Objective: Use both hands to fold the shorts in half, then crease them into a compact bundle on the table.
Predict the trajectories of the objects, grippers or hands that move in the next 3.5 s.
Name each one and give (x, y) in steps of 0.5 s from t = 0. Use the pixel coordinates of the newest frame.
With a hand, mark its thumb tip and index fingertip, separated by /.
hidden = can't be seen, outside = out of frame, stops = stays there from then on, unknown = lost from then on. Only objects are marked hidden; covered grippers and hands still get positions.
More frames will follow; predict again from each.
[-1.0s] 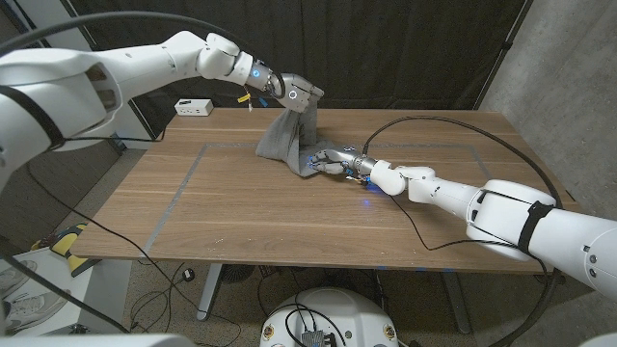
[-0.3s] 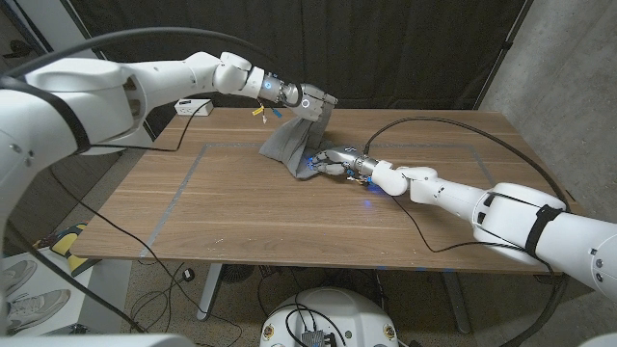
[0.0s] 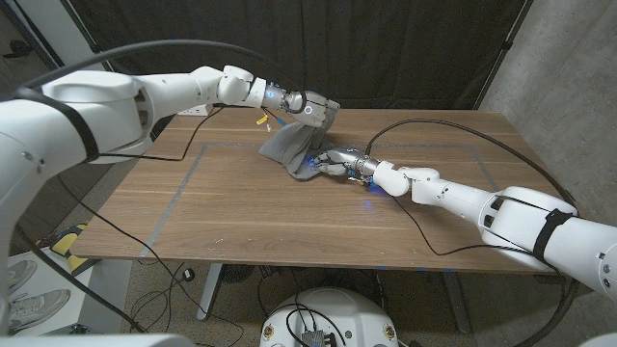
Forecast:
left robot hand: (331, 115)/(336, 108) (333, 128)/(338, 120) (334, 123)/(339, 115) (335, 117)/(340, 110) (332, 111)/(337, 103) (308, 103)/(317, 87) (289, 97)/(296, 76) (274, 93)/(274, 72)
right robot hand: (316, 167)/(312, 161) (321, 165)/(316, 159) (330, 153)/(325, 148) (338, 141)/(333, 136) (347, 129)/(342, 124) (356, 111)/(350, 107) (366, 99)/(360, 94) (378, 93)/(371, 88)

